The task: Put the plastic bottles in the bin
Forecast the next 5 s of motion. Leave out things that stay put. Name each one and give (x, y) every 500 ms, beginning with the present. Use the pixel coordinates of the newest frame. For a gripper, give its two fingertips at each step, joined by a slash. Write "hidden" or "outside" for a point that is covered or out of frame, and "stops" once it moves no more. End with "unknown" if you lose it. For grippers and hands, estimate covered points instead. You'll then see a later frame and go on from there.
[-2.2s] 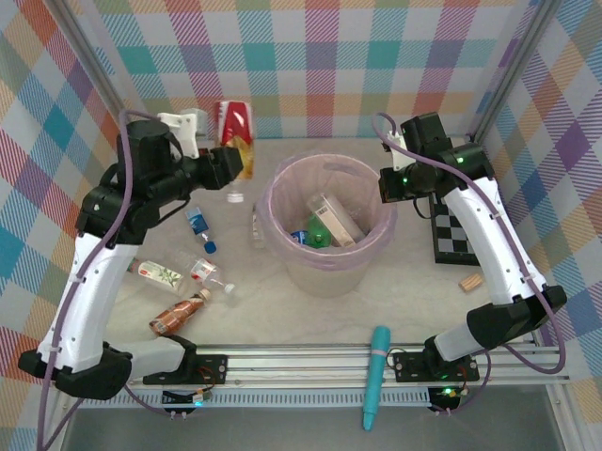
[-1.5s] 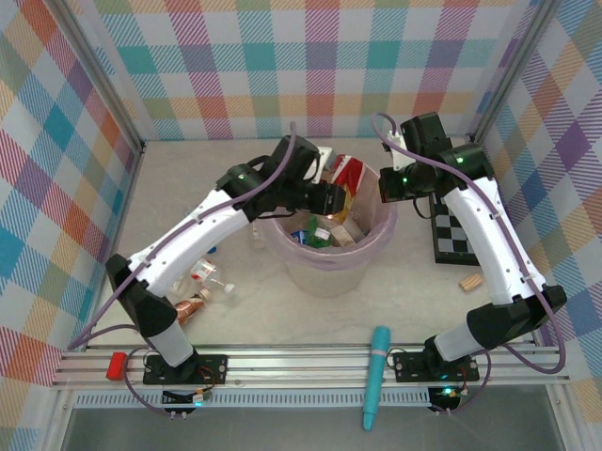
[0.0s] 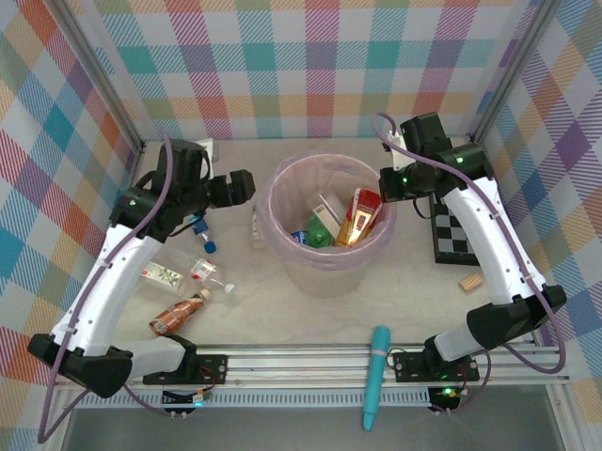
small clear bottle with green neck band: (259, 225) (259, 225) (259, 225) (257, 223) hidden (210, 163) (259, 171) (318, 195) (313, 214) (312, 225) (312, 225)
robot's left gripper: (213, 192)/(244, 179) (227, 225)/(256, 209) (241, 238)/(269, 225) (248, 231)/(265, 224) (231, 212)/(248, 205) (198, 185)/(216, 178) (263, 174)/(284, 174) (300, 202)/(320, 206) (293, 208)/(326, 215) (282, 194)/(320, 201) (180, 185)/(222, 177)
robot's right gripper: (389, 186)/(389, 186) (389, 186)/(389, 186) (389, 186)/(389, 186) (389, 186)/(389, 186) (389, 186)/(389, 186) (372, 182)/(395, 179) (379, 176)/(404, 172) stops

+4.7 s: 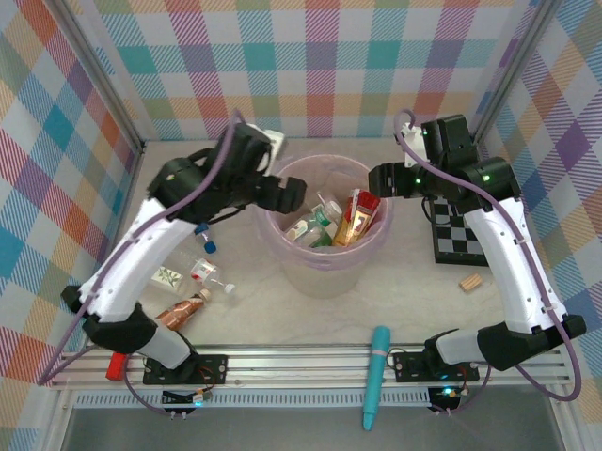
clear bottle with blue label and cap: (198, 224) (198, 224) (198, 224) (198, 223) (198, 210) (186, 153) (269, 160) (304, 191) (303, 199) (296, 205) (292, 208)
robot's left gripper: (252, 179)/(293, 183) (163, 210)/(199, 194) (184, 228)/(210, 211) (193, 240)/(214, 226) (196, 235)/(210, 226) (179, 168)/(197, 158) (259, 174)/(279, 175) (296, 194)/(315, 198) (290, 200)/(318, 205) (289, 196)/(325, 202) (290, 191)/(314, 195)

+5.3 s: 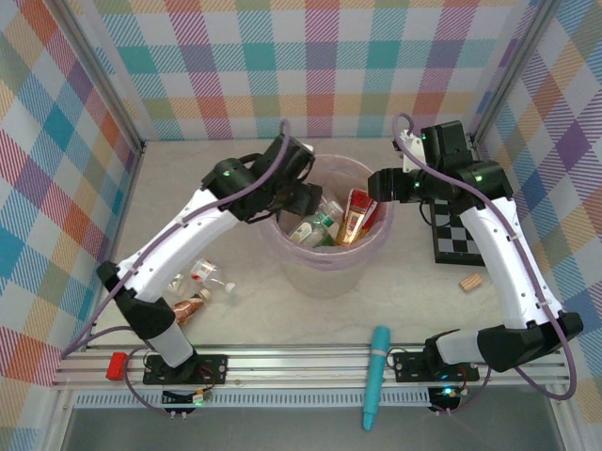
clear tea bottle with floral label: (156, 274) (156, 274) (157, 272) (157, 270) (158, 269) (194, 232) (230, 195) (265, 159) (312, 187) (313, 198) (311, 199)
robot's left gripper: (279, 188)/(307, 191) (156, 236)/(184, 216) (148, 284)/(165, 254) (154, 289)/(166, 262) (162, 280)/(169, 260) (163, 267)/(169, 250) (181, 217)/(191, 203) (255, 181)/(270, 177) (309, 213)/(325, 214) (296, 207)/(323, 209) (298, 198)/(321, 201)
robot's right gripper: (376, 184)/(399, 182) (373, 183)/(395, 181) (372, 182)/(393, 181) (373, 183)/(395, 182) (373, 183)/(394, 182) (373, 182)/(395, 181) (374, 182)/(395, 182) (374, 181)/(396, 182) (376, 180)/(399, 180) (376, 168)/(399, 168) (375, 170)/(397, 170)

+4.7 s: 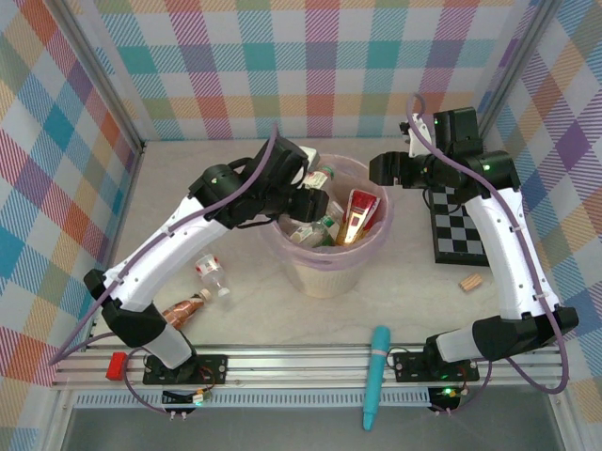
clear bottle with red and white label: (207, 265) (207, 265) (207, 265) (207, 265) (207, 265) (207, 265) (207, 265) (207, 264) (205, 253) (201, 215) (257, 175)
robot's left gripper: (295, 197)/(318, 199) (301, 207)/(322, 210) (296, 204)/(329, 207) (283, 192)/(317, 194) (280, 193)/(313, 195) (178, 229)/(209, 213) (183, 276)/(206, 254) (199, 275)/(215, 260) (200, 265)/(212, 252) (198, 244)/(211, 232) (240, 174)/(256, 170)
robot's right gripper: (376, 169)/(398, 168) (374, 172)/(397, 172) (374, 172)/(396, 172) (366, 181)/(381, 181) (362, 177)/(379, 177) (376, 164)/(400, 165) (374, 173)/(398, 174) (375, 176)/(398, 176) stops

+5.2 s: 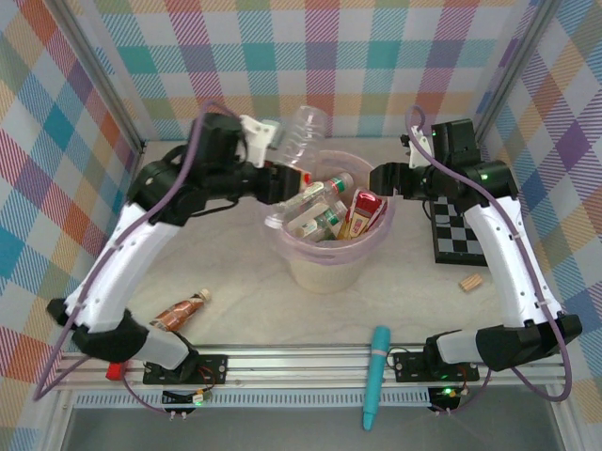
clear bottle with red and white label: (295, 163) (311, 179) (329, 199) (336, 206) stops
brown coffee bottle: (178, 314) (178, 314) (178, 314) (178, 314) (178, 314) (178, 314) (178, 314) (178, 314) (178, 314) (182, 306) (194, 287)
robot's left gripper: (281, 176)/(297, 177) (314, 192)/(338, 197) (316, 177)/(335, 179) (328, 162)/(342, 162) (330, 177)/(342, 176) (323, 175)/(344, 174) (265, 175)/(299, 173) (175, 263)/(213, 249) (165, 313)/(181, 281) (172, 310)/(175, 277) (198, 260)/(211, 231)
robot's right gripper: (376, 180)/(399, 181) (377, 180)/(401, 181) (377, 169)/(401, 169) (375, 171)/(398, 172) (373, 175)/(395, 176) (372, 175)/(394, 176) (371, 174)/(393, 174) stops

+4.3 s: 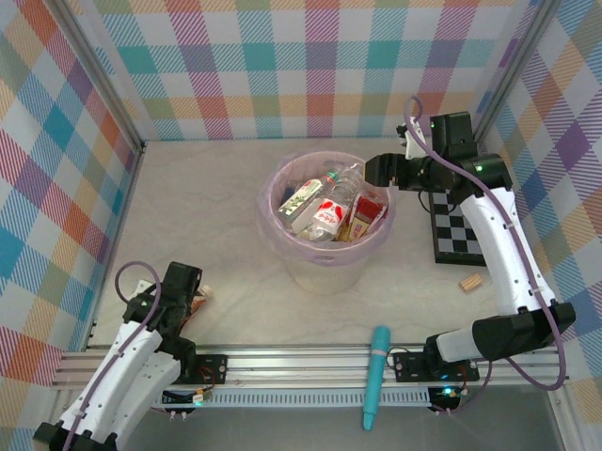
brown coffee bottle: (178, 314) (190, 295) (201, 276) (212, 259) (213, 260) (212, 244) (207, 202) (246, 140) (306, 163) (309, 178) (309, 185)
robot's left gripper: (169, 318)/(176, 284) (187, 279)/(194, 248) (190, 242)/(216, 217) (186, 254)/(220, 246) (196, 263)/(225, 256) (204, 264)/(222, 258) (196, 200)/(215, 194) (238, 147)/(257, 149) (294, 166)/(310, 173) (294, 160)/(319, 170) (303, 170)/(317, 174)
robot's right gripper: (370, 171)/(392, 171) (369, 171)/(391, 172) (368, 172)/(390, 173) (368, 172)/(389, 173) (369, 172)/(391, 173) (369, 172)/(392, 173) (371, 173)/(394, 174) (377, 170)/(399, 172) (381, 179)/(404, 181) (381, 179)/(404, 181) (377, 174)/(399, 177)

